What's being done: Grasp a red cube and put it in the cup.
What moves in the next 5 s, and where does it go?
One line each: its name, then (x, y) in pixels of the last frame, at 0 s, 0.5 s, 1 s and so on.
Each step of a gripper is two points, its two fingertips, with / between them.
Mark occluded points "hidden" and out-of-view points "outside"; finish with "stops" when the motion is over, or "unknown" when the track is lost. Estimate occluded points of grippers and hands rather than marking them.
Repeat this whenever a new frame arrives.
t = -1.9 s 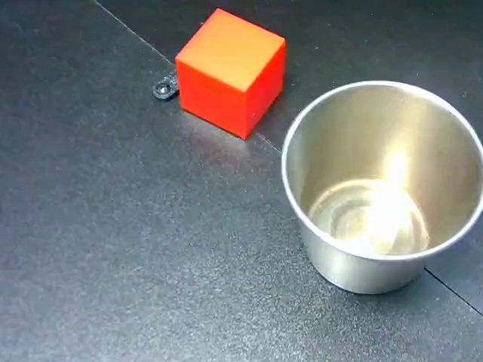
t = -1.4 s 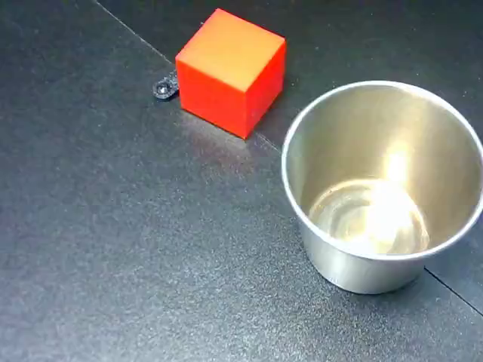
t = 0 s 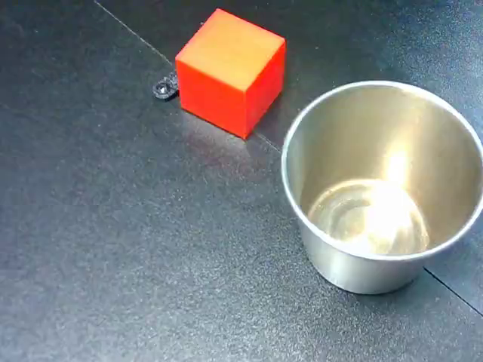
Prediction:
red cube: (231, 73) (231, 73) (231, 73) (231, 73) (229, 75) (227, 77) (228, 76) (233, 71) (238, 65) hidden hidden
green gripper: outside outside (184, 39)/(284, 1) (198, 82)/(296, 8) (188, 106)/(280, 28) (177, 129)/(264, 47) (183, 128)/(259, 53) (196, 112)/(256, 50) (204, 107)/(258, 47) outside outside

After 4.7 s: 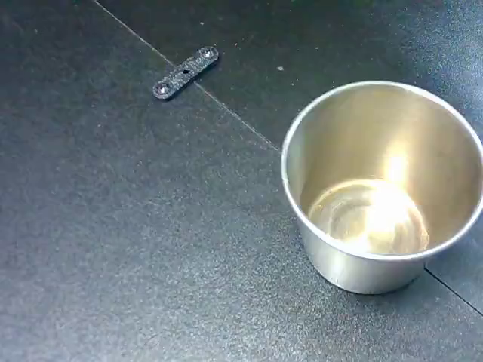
red cube: hidden (408, 8) (392, 50) (380, 91) (393, 102) (412, 111) (413, 111) (409, 120) (376, 195) (373, 201) (373, 201)
green gripper: outside (347, 38)/(445, 0) (331, 83)/(433, 30) (318, 127)/(423, 59) (332, 138)/(433, 70) (353, 146)/(447, 81) (354, 147)/(448, 81) (352, 148)/(447, 82) (328, 160)/(433, 91) (360, 17)/(464, 0) outside

